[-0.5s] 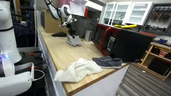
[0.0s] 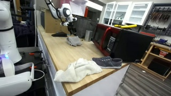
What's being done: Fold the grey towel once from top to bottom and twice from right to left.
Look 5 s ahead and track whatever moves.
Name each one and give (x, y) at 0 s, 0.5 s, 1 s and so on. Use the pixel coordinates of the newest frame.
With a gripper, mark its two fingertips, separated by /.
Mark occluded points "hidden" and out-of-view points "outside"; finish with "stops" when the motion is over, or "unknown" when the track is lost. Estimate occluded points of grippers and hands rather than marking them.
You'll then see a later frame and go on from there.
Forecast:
gripper: (75, 35)/(71, 34) (76, 33)/(72, 31) (78, 34)/(76, 33) (75, 36)/(75, 36) (76, 38)/(76, 38) (76, 41)/(76, 41) (76, 42)/(76, 42) (75, 41)/(75, 40) (72, 44)/(72, 44) (62, 42)/(61, 42) (61, 34)/(61, 34)

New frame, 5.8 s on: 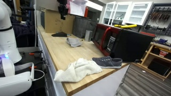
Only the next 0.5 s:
gripper: (65, 20)/(63, 19) (68, 15)/(64, 14)

